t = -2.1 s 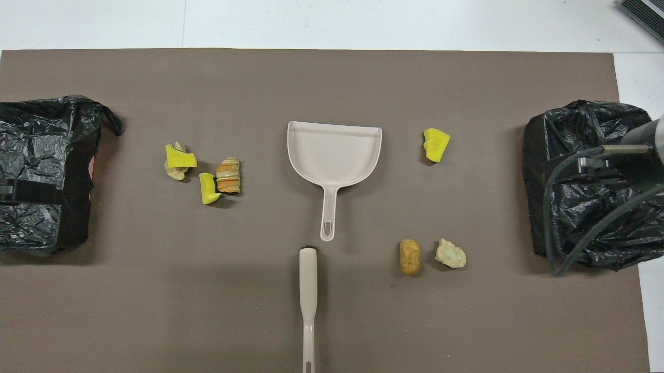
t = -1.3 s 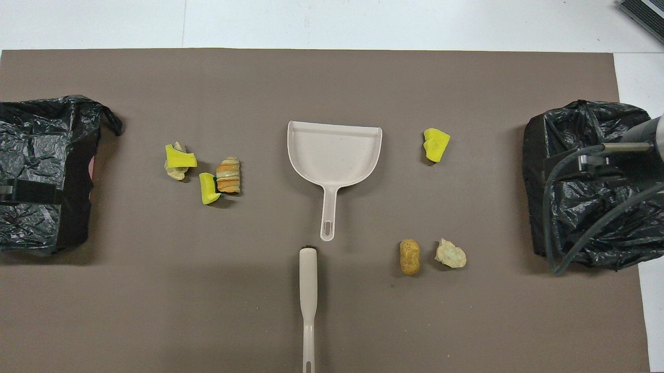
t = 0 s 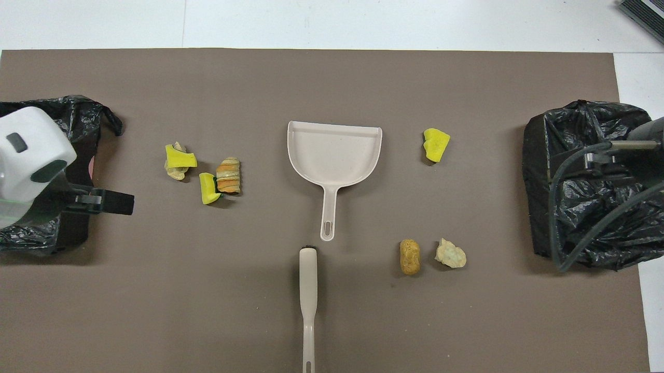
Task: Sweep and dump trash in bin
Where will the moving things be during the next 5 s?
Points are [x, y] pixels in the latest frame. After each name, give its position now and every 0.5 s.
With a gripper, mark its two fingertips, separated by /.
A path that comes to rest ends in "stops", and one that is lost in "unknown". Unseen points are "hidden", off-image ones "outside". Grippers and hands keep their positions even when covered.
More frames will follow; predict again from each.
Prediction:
beige hand brush: [308, 308] [308, 308] [308, 308] [308, 308] [308, 308] [308, 308] [305, 307] [252, 281] [177, 231] [137, 198] [123, 178]
robot's left gripper: [164, 217]/[108, 212] [225, 232]/[174, 229] [287, 272]/[239, 268] [323, 322]/[283, 317] [336, 349]/[296, 343] [316, 348]/[304, 346] [296, 343]/[284, 342] [236, 307]/[223, 306] [170, 266]/[156, 266] [127, 222]/[113, 222] [119, 210]/[106, 209]
robot's right gripper: [614, 179]/[552, 176] [613, 179]/[551, 176] [613, 179]/[551, 176] [632, 179]/[570, 173] [603, 175]/[543, 169] [488, 158]/[435, 154] [411, 148]/[364, 147] [359, 168]/[318, 167] [354, 183]/[316, 183] [350, 207]/[320, 208] [334, 211]/[321, 211]

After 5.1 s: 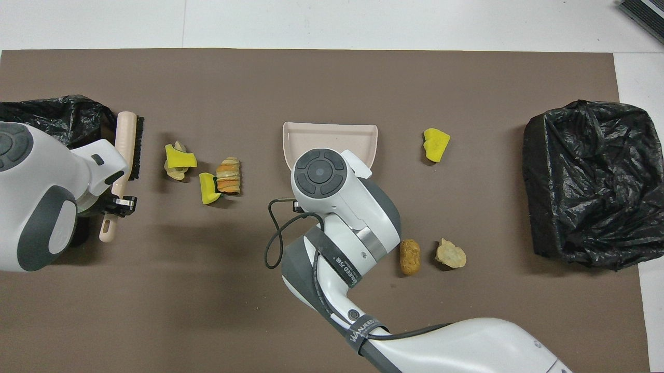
beige dustpan: [330, 169] [326, 170] [319, 159] [312, 160] [320, 177] [336, 187] [335, 193] [333, 196] [332, 196] [331, 196] [351, 182]
beige hand brush: [120, 174] [124, 179] [132, 183] [141, 185] [142, 184] [161, 189] [217, 200] [267, 209] [271, 217] [250, 224] [242, 240]
yellow and green sponge piece: [181, 159] [181, 159] [181, 159] [181, 159] [181, 159] [188, 157] [242, 157] [292, 159] [309, 163] [307, 165] [327, 151]
pale ridged pastry piece: [177, 163] [177, 163] [177, 163] [177, 163] [177, 163] [185, 161] [235, 163] [285, 175] [307, 189] [306, 191] [325, 177]
notched yellow sponge piece: [209, 189] [209, 189] [209, 189] [209, 189] [209, 189] [209, 189] [243, 194] [291, 208] [322, 220] [322, 220] [341, 208]
orange striped croissant piece: [228, 175] [228, 175] [228, 175] [228, 175] [228, 175] [228, 175] [259, 178] [302, 181] [330, 183] [330, 183] [352, 169]
robot's left gripper: [120, 210]/[107, 209] [125, 215]/[112, 214] [132, 216]/[119, 216] [152, 218]/[140, 220] [155, 217]/[143, 219] [184, 224]/[172, 225] [235, 230]/[224, 231] [279, 244]/[268, 244] [269, 254]/[257, 253] [232, 266]/[219, 266] [248, 288]/[235, 288]
robot's right gripper: [334, 211]/[321, 211] [330, 212]/[317, 213] [359, 191]/[348, 199] [369, 184]/[363, 196] [381, 177]/[380, 190] [385, 176]/[386, 189] [378, 181]/[380, 194] [379, 181]/[380, 194] [378, 181]/[380, 194] [384, 178]/[385, 191] [428, 158]/[429, 172]

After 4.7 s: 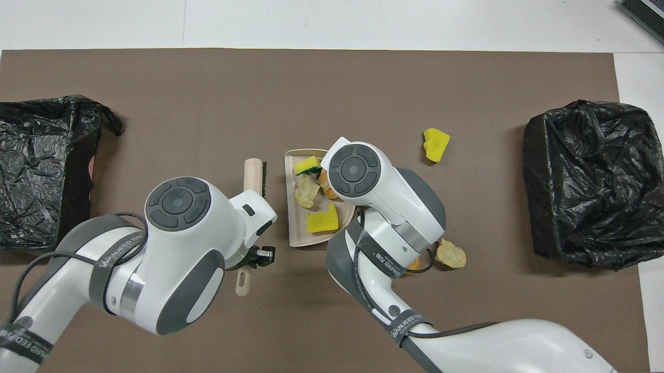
beige dustpan: [331, 196] [360, 176] [451, 152] [570, 161] [645, 171] [659, 169] [648, 163] [653, 166] [659, 161] [646, 141] [588, 105]
beige hand brush: [249, 225] [238, 247] [282, 269] [288, 280] stops
yellow and green sponge piece: [307, 165] [336, 144] [433, 116] [559, 126] [640, 134] [648, 133] [587, 129] [574, 131] [571, 132] [571, 132] hidden
pale ridged pastry piece: [306, 191] [334, 171] [426, 147] [547, 157] [626, 165] [639, 161] [608, 158] [590, 161] [583, 163] stops
notched yellow sponge piece: [322, 220] [351, 202] [441, 181] [560, 192] [638, 199] [649, 197] [597, 193] [587, 196] stops
orange striped croissant piece: [330, 183] [362, 162] [454, 139] [576, 151] [655, 159] hidden [563, 153] stops
robot's left gripper: [235, 270]/[222, 271] [263, 292]/[250, 293] [297, 305]/[285, 307] [297, 317]/[286, 319] [303, 315]/[281, 318] [304, 293]/[264, 302] [281, 255]/[240, 267] [234, 232]/[190, 243] [167, 219]/[121, 226] [100, 205]/[47, 209] [70, 200]/[10, 204]
robot's right gripper: [393, 173]/[394, 186] [453, 153]/[454, 167] [548, 142]/[548, 157] outside outside outside outside outside outside outside outside

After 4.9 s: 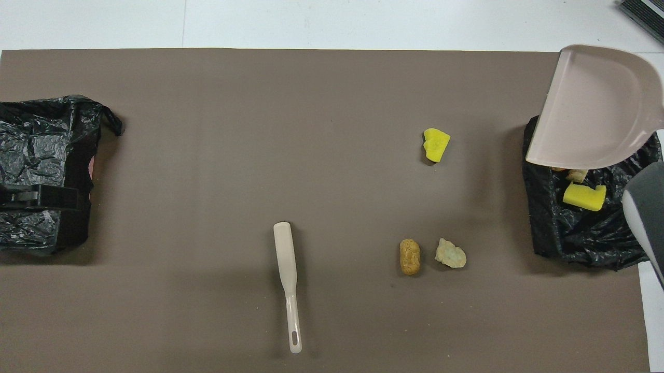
beige dustpan: [605, 111] [531, 87] [454, 63] [384, 77] [326, 118] [286, 151] [287, 153] [287, 156] stops
robot's left gripper: [75, 201]/[16, 205] [66, 198]/[5, 201] [66, 198]/[5, 201] [67, 197]/[7, 201] [65, 197]/[5, 200] [64, 197]/[3, 200] [65, 198]/[5, 201] [65, 198]/[5, 201] [65, 194]/[5, 197] [71, 167]/[13, 170] [104, 127]/[52, 133]
robot's right gripper: outside [606, 121]/[593, 136] [492, 117]/[477, 126] [392, 133]/[378, 136] [316, 174]/[302, 173] [292, 196]/[278, 196] [292, 197]/[279, 197] [294, 196]/[277, 197] [297, 190]/[263, 191] [312, 217]/[271, 220] [316, 267]/[273, 274]

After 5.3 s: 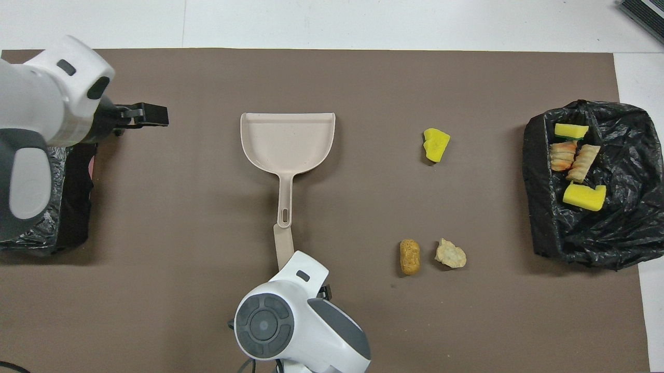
beige dustpan: [287, 160] [287, 160] [287, 160] [287, 160] [288, 157] [289, 154] [275, 140] [260, 157] [264, 191] [272, 207] [277, 208]
beige hand brush: [287, 284] [287, 284] [287, 284] [287, 284] [308, 285] [343, 287] [391, 287] [434, 298] [441, 307] [415, 292] [379, 260]
brown nugget: [410, 257] [410, 257] [410, 257] [410, 257] [410, 257] [410, 257] [410, 257] [410, 257] [410, 257] [396, 244] [372, 221]
pale crumpled food lump: [450, 254] [450, 254] [450, 254] [450, 254] [450, 254] [450, 254] [450, 254] [450, 254] [449, 251] [429, 232] [394, 200]
robot's left gripper: [163, 118]/[114, 123] [223, 129]/[179, 134] [277, 160]/[236, 160] [297, 195]/[258, 191] [290, 199]/[267, 197] [283, 198]/[270, 195] [251, 184]/[240, 178] [204, 188]/[197, 176] [209, 218]/[205, 205] [217, 232]/[214, 219] [221, 230]/[218, 217]
robot's right gripper: [315, 292]/[275, 302] [308, 315]/[279, 324] [305, 318]/[283, 324] [300, 320]/[289, 323] [308, 325]/[296, 327] [341, 330]/[329, 328] [386, 326]/[374, 321] [424, 339]/[413, 332] [429, 352]/[418, 345] [406, 333]/[395, 327] [370, 295]/[359, 290]

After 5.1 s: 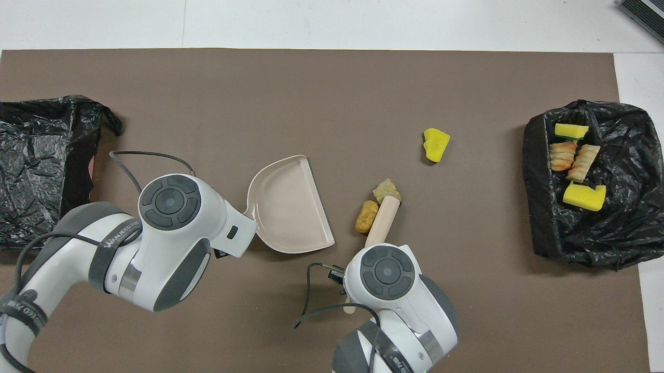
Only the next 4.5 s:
beige hand brush: [371, 253] [332, 255] [321, 253] [365, 210] [428, 159] [466, 144] [461, 161] [426, 185] [373, 205] [333, 216]
yellow sponge wedge: [436, 144] [436, 144] [436, 144] [436, 144] [436, 144] [436, 144] [425, 150] [395, 166] [347, 191] [309, 206]
brown nugget: [366, 217] [320, 209] [295, 207] [301, 204] [297, 202] [296, 200] [296, 200] [296, 199] [291, 199] [277, 200]
pale crumpled food lump: [387, 193] [360, 180] [364, 179] [364, 179] [364, 179] [364, 179] [364, 179] [357, 184] [328, 203] [294, 221]
robot's right gripper: [363, 289]/[352, 284] [331, 295]/[320, 293] [319, 300]/[308, 301] [377, 250]/[366, 252] [441, 187]/[429, 190] [490, 173]/[479, 176] [492, 193]/[481, 196] [446, 212]/[436, 216] [390, 237]/[380, 242] [348, 252]/[338, 256]

